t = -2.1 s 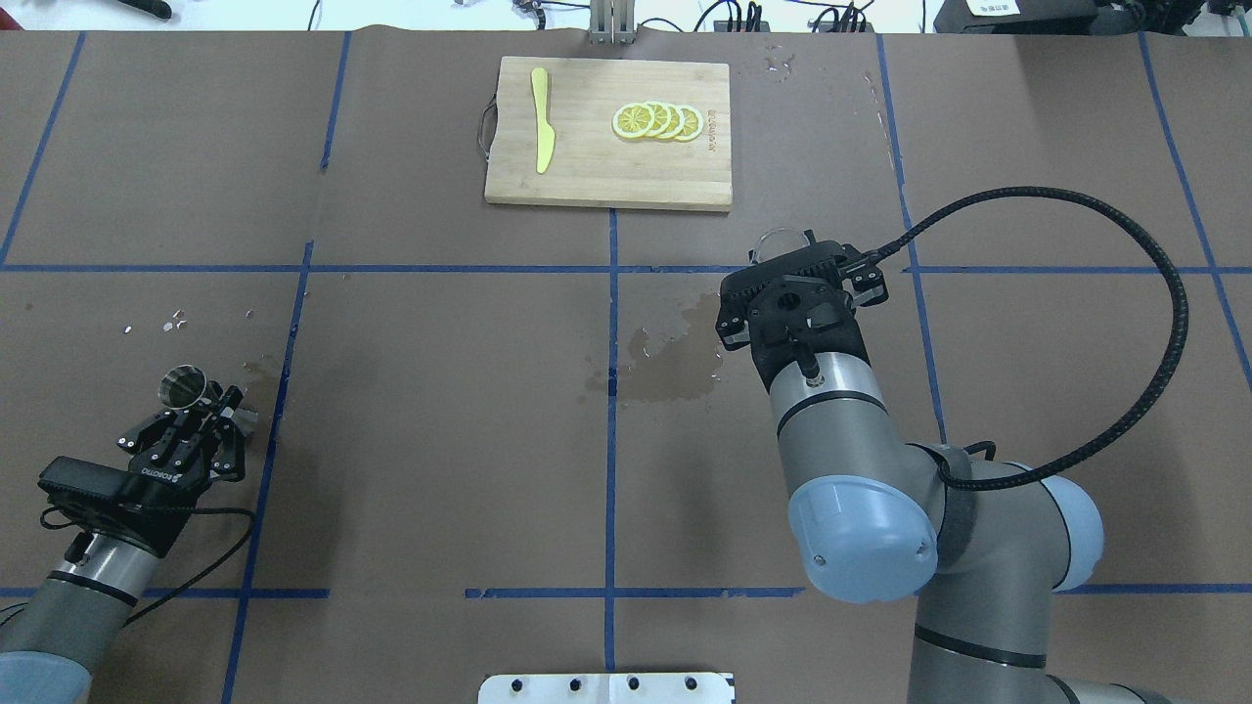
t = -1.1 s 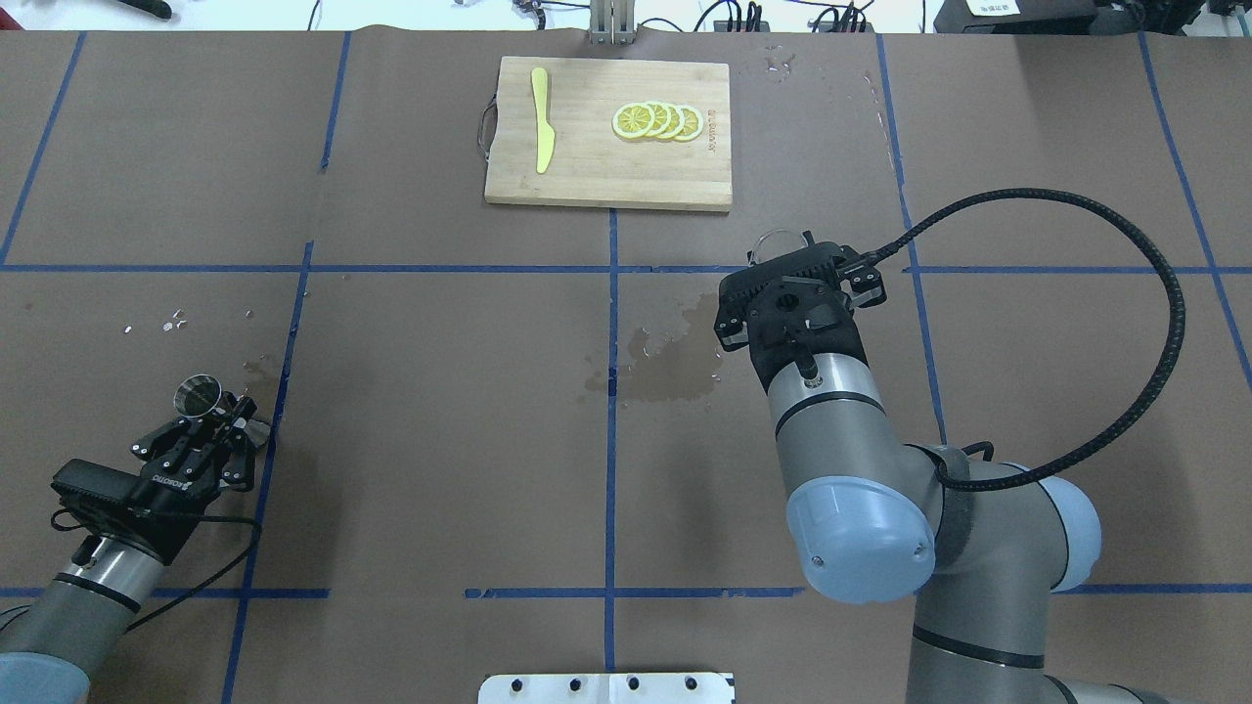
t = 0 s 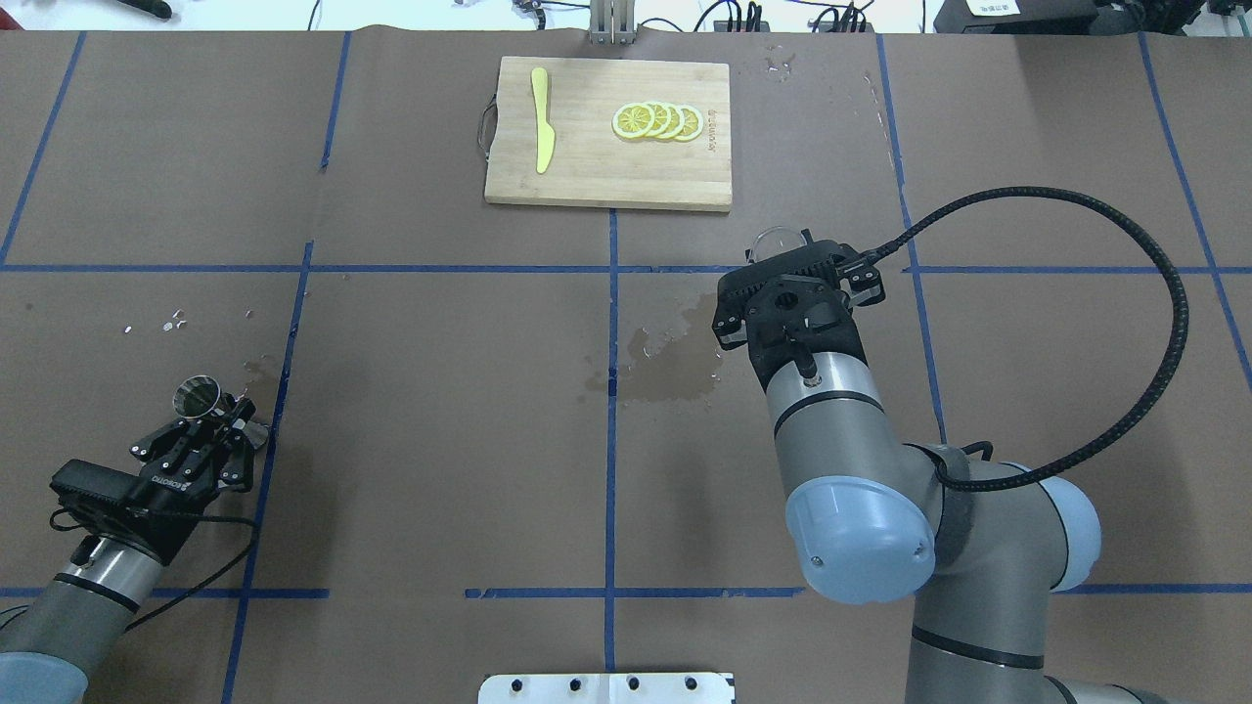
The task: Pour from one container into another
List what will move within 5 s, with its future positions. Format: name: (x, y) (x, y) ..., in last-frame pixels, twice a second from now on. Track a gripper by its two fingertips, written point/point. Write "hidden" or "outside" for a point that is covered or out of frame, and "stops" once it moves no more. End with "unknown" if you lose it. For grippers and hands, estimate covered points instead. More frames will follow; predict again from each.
clear glass cup: (777, 258) (777, 258) (777, 258) (777, 258) (777, 258) (776, 255) (778, 253) (787, 254) (795, 255) (815, 263) (853, 307)
robot's left gripper: (236, 398)/(252, 402) (235, 398)/(251, 403) (226, 397)/(258, 406) (222, 401)/(269, 416) (229, 422)/(273, 440) (212, 443)/(259, 469) (190, 454)/(250, 490) (168, 471)/(226, 510) (98, 473)/(158, 514) (52, 443)/(112, 483) (40, 385)/(97, 418)
robot's right gripper: (752, 248)/(800, 231) (751, 248)/(799, 231) (751, 248)/(799, 231) (751, 248)/(799, 231) (750, 248)/(798, 231) (751, 245)/(800, 228) (751, 240)/(800, 223) (751, 236)/(800, 219) (756, 238)/(805, 224) (787, 249)/(837, 243) (835, 281)/(881, 276)

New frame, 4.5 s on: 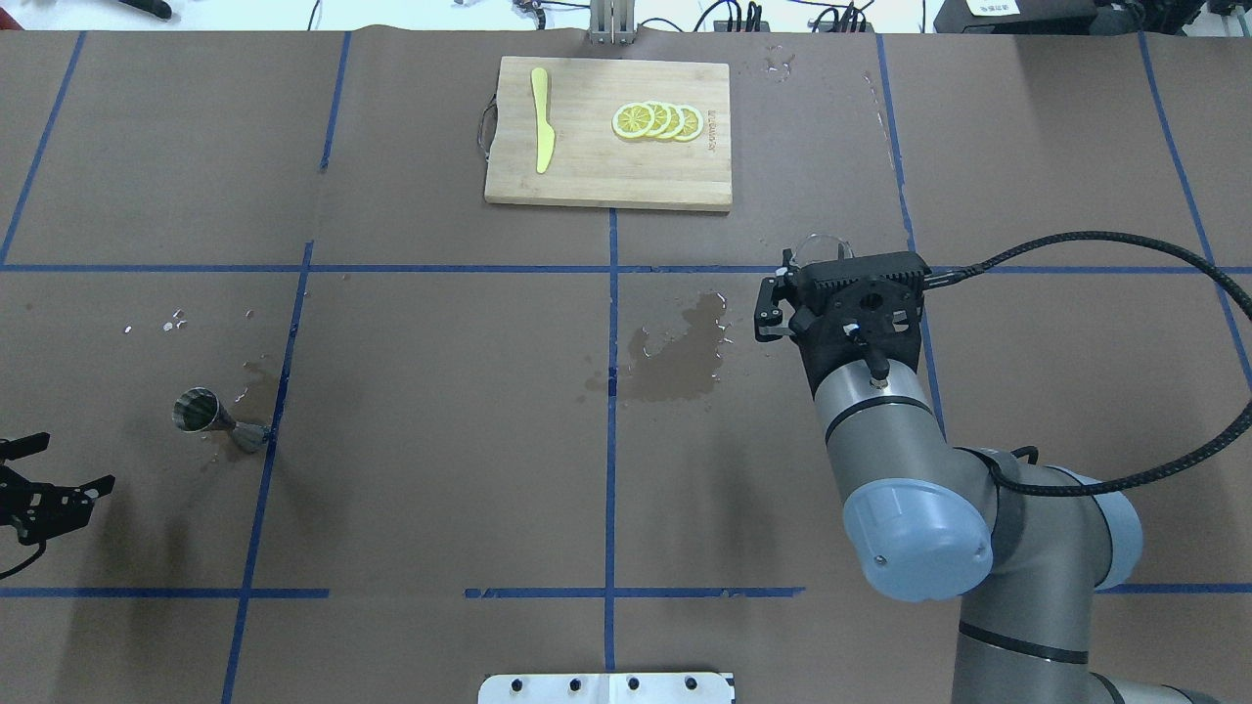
clear glass cup: (818, 264) (854, 309) (891, 354) (925, 378) (953, 397) (964, 408) (970, 413) stops
robot's left gripper: (51, 441)/(111, 481) (40, 381)/(98, 413) outside/(53, 357) (6, 308)/(65, 328) (20, 294)/(80, 312) stops
robot's right gripper: (790, 251)/(840, 245) (836, 283)/(882, 278) (856, 334)/(900, 330) (901, 355)/(941, 352) (920, 374)/(959, 371) (932, 384)/(971, 381) (942, 391)/(980, 388) (933, 401)/(982, 396) (922, 412)/(993, 405) (940, 425)/(1010, 415) (968, 450)/(1037, 436)

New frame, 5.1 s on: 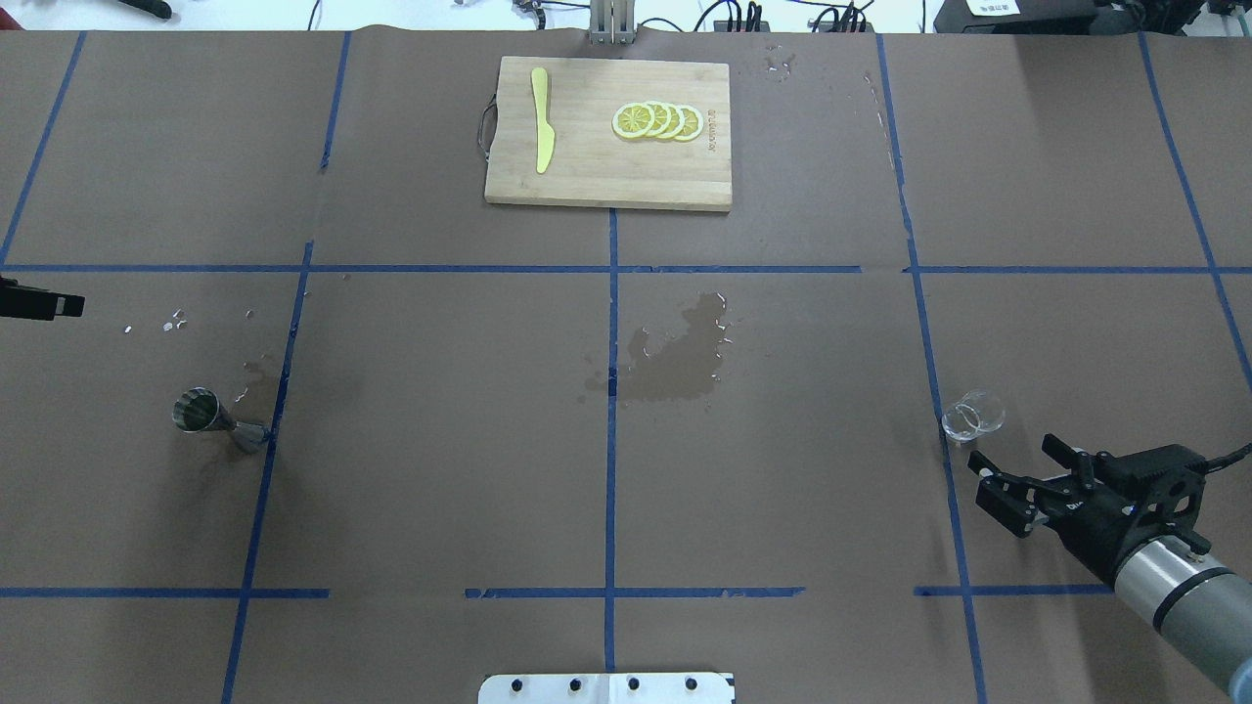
robot's left gripper: (19, 291)/(81, 308) (19, 293)/(81, 310) (18, 297)/(80, 314) (4, 303)/(66, 324) outside outside outside outside outside outside outside
robot's right gripper: (972, 454)/(1041, 439) (999, 464)/(1067, 449) (1080, 395)/(1150, 388) (1177, 333)/(1250, 314) outside outside outside outside outside outside outside

